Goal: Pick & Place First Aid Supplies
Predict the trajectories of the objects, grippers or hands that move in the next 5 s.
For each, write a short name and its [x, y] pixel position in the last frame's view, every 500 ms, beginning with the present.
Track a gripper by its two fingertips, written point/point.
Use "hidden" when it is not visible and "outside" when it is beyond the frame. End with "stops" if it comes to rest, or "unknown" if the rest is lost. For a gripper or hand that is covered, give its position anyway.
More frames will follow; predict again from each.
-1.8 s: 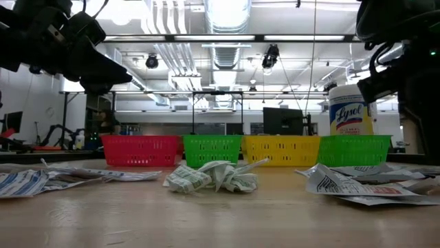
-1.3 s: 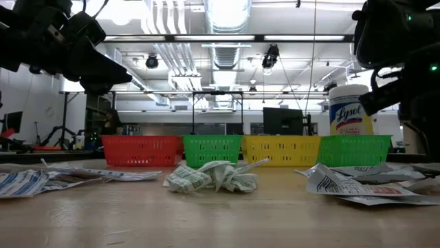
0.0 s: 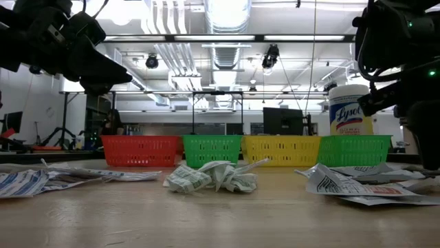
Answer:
small white first aid packet: [428, 172] [365, 138] [315, 106] [267, 76] [229, 51] hidden hidden hidden hidden hidden hidden
robot's left gripper: [130, 78]/[126, 72] [130, 78]/[126, 72] [133, 72]/[130, 66] [145, 67]/[142, 61] [157, 64]/[154, 58] [171, 60]/[169, 55] [174, 54]/[172, 49] [184, 54]/[183, 49] [192, 54]/[191, 49] [192, 55]/[192, 55] [191, 56]/[191, 56]
robot's right gripper: [434, 171]/[434, 171] [378, 145]/[378, 145] [294, 92]/[294, 92] [257, 64]/[257, 64] [232, 56]/[232, 56] [198, 48]/[198, 48] [198, 45]/[198, 44] [199, 45]/[199, 45] [202, 46]/[202, 46] stops

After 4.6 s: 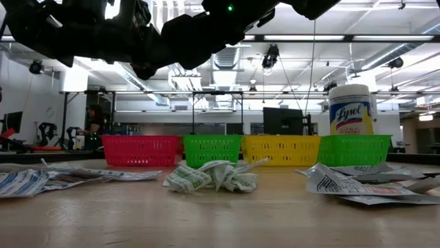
small white first aid packet: hidden hidden [186, 65] [181, 79] [175, 95] [169, 106] [163, 117] [157, 127] [152, 135] [146, 143] [139, 160]
robot's left gripper: [192, 55]/[192, 55] [191, 57]/[191, 57] [188, 71]/[188, 71] [182, 90]/[182, 90] [177, 102]/[177, 102] [169, 116]/[169, 116] [166, 120]/[166, 120] [153, 133]/[153, 133] [150, 136]/[150, 136] [149, 137]/[150, 136] [152, 130]/[158, 126]
robot's right gripper: [203, 46]/[203, 46] [202, 46]/[202, 45] [213, 49]/[221, 43] [224, 57]/[230, 50] [239, 35]/[243, 33] [265, 36]/[265, 37] [283, 32]/[282, 34] [302, 25]/[300, 28] [309, 12]/[305, 17] stops

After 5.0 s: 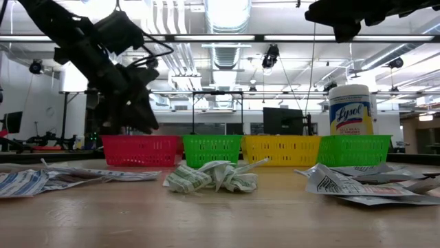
robot's left gripper: [152, 130]/[158, 126] [154, 108]/[158, 104] [152, 86]/[152, 81] [138, 83]/[137, 77] [135, 82]/[133, 76] stops
robot's right gripper: [309, 12]/[305, 17] [308, 13]/[306, 17] [313, 28]/[310, 32] [331, 51]/[327, 55] [373, 94]/[365, 98] [422, 129]/[404, 131] [439, 152]/[421, 150] outside/[424, 157] [432, 161]/[417, 158] [433, 170]/[418, 167] [436, 177]/[425, 174]

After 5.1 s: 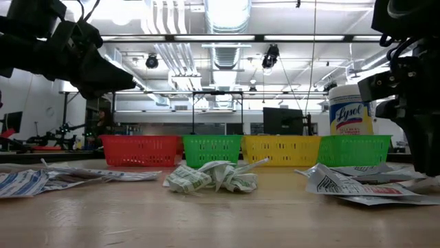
square white printed packet: [421, 175] [420, 174] [419, 174] [412, 171] [398, 161] [360, 128] [322, 95] [297, 73] [290, 64] [281, 56] [276, 52]
robot's left gripper: [134, 84]/[132, 78] [134, 84]/[132, 78] [134, 84]/[132, 78] [134, 84]/[132, 78] [134, 84]/[132, 78] [135, 78]/[132, 70] [143, 70]/[139, 61] [168, 55]/[164, 45] [204, 53]/[202, 43] [236, 49]/[237, 39] [250, 41]/[252, 30]
robot's right gripper: [435, 177]/[426, 174] [431, 176]/[429, 175] [425, 174]/[425, 174] [410, 165]/[410, 165] [390, 155]/[390, 155] [362, 131]/[362, 131] [315, 83]/[315, 83] [299, 61]/[299, 61] [296, 56]/[296, 56] [287, 47]/[287, 47] [284, 46]/[284, 46]

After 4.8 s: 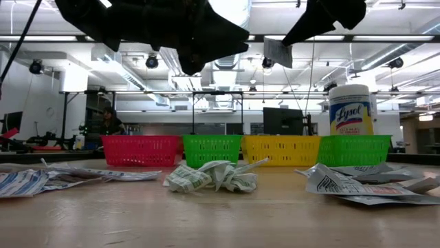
square white printed packet: [278, 52] [274, 52] [268, 46] [267, 45] [262, 40] [258, 38] [257, 44] [252, 59] [237, 77] [211, 79] [186, 79]
robot's left gripper: [247, 46]/[249, 36] [251, 40]/[253, 29] [249, 46]/[252, 35] [250, 42]/[254, 31] [250, 44]/[253, 34] [251, 41]/[254, 32] [253, 37]/[253, 37] [248, 55]/[248, 55] [235, 78]/[235, 78] [205, 72]/[205, 72] [180, 72]/[180, 72]
robot's right gripper: [284, 44]/[284, 44] [280, 44]/[280, 44] [275, 38]/[275, 38] [275, 37]/[275, 37] [270, 31]/[270, 31] [266, 27]/[266, 27] [266, 27]/[266, 27] [268, 30]/[268, 30] [281, 40]/[281, 40] [302, 28]/[302, 28] [318, 29]/[318, 29]

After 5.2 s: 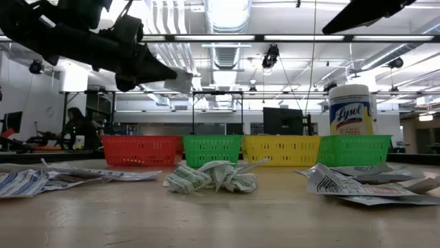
square white printed packet: [179, 81] [175, 92] [178, 87] [177, 94] [165, 114] [153, 130] [153, 143] [152, 150] [150, 157] stops
robot's left gripper: [176, 78]/[176, 78] [173, 88]/[173, 88] [176, 82]/[176, 82] [174, 91]/[174, 91] [161, 112]/[161, 112] [153, 132]/[153, 132] [156, 141]/[156, 141] [160, 137]/[164, 136] [153, 118]/[158, 116] [148, 102]/[150, 98] [149, 76]/[149, 70]
robot's right gripper: [325, 33]/[325, 33] [340, 35]/[339, 35] [345, 29]/[345, 29] [342, 25]/[342, 25] [346, 16]/[346, 16] [346, 14]/[346, 14] [346, 14]/[346, 14] [346, 14]/[346, 14] [346, 14]/[346, 14] [346, 17]/[346, 17] [352, 34]/[352, 34]

